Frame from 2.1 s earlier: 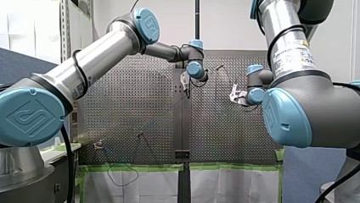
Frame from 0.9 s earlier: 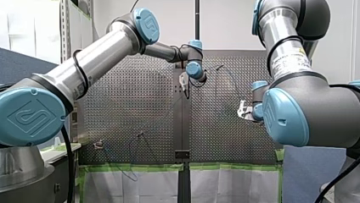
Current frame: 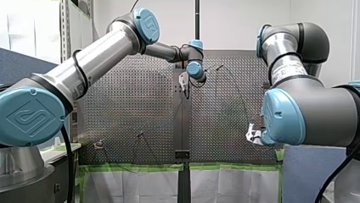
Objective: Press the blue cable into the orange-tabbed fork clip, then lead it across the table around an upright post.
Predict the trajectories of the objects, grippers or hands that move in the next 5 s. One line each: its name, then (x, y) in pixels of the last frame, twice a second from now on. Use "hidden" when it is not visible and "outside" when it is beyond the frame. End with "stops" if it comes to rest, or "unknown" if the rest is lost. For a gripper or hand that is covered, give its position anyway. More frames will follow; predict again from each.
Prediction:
robot's left gripper: (203, 78) (202, 78) (202, 78) (199, 79) (196, 80) (200, 81) (199, 79) (204, 80) (207, 74) (217, 66) (217, 59)
robot's right gripper: (266, 140) (269, 153) (268, 159) (266, 159) (265, 159) stops

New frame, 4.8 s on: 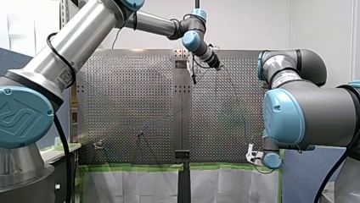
robot's left gripper: (218, 64) (215, 53) (213, 61) (212, 62) (207, 62) (204, 62) (204, 62) (204, 63) (200, 54) (194, 43) (190, 33)

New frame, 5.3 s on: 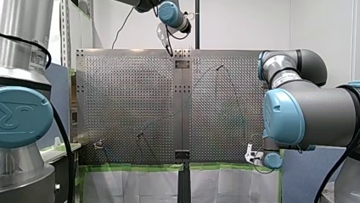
robot's left gripper: (187, 26) (180, 16) (178, 23) (176, 42) (169, 63) (166, 86) (161, 106) (153, 116) (152, 121) stops

